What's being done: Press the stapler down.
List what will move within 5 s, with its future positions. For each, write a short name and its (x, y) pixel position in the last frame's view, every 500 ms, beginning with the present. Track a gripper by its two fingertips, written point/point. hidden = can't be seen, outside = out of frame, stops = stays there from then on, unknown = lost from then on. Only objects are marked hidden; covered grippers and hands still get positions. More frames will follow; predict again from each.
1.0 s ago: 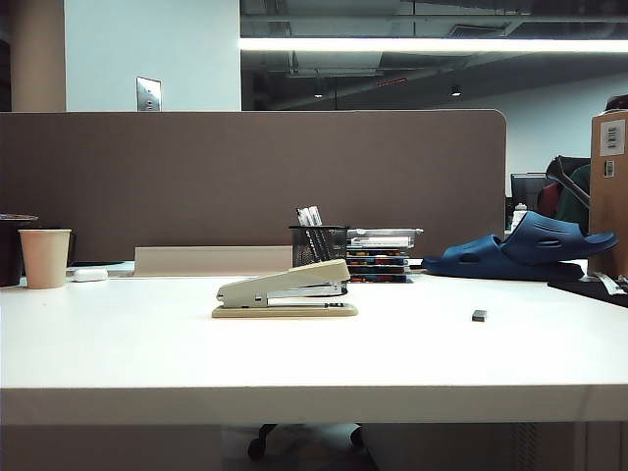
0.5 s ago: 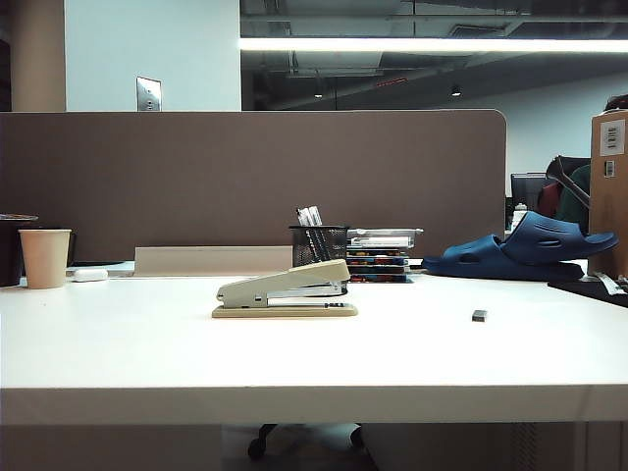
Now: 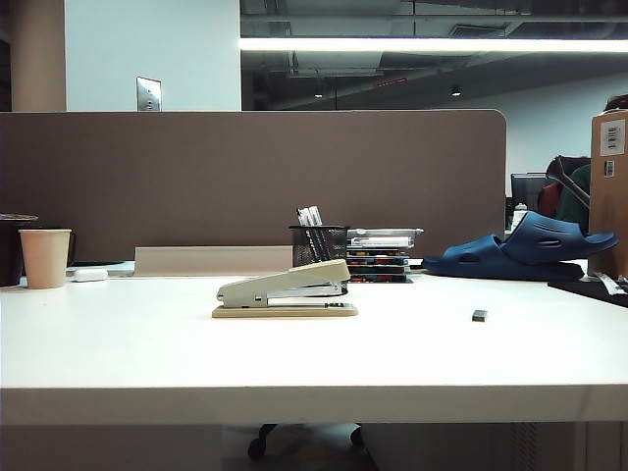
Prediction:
robot's right gripper: outside outside outside outside (412, 87)/(412, 87) (336, 186)/(336, 186) (323, 236)/(323, 236) (327, 259)/(327, 259) (329, 273)/(329, 273) stops

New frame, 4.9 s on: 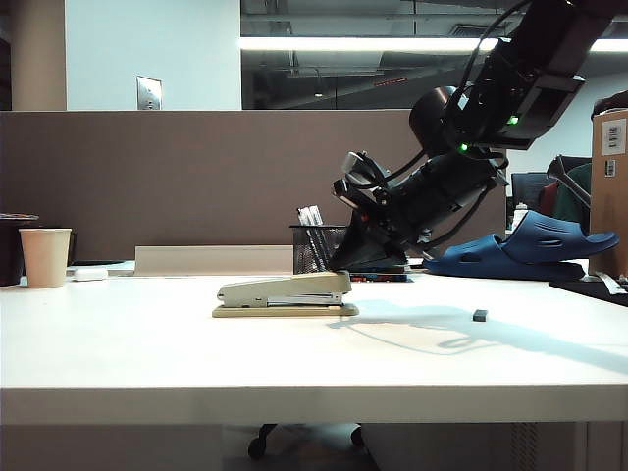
robot's right gripper: (329, 277)/(329, 277) (330, 278)/(330, 278) (331, 280)/(331, 280) (330, 270)/(330, 270) (352, 174)/(352, 174) outside outside outside outside outside outside

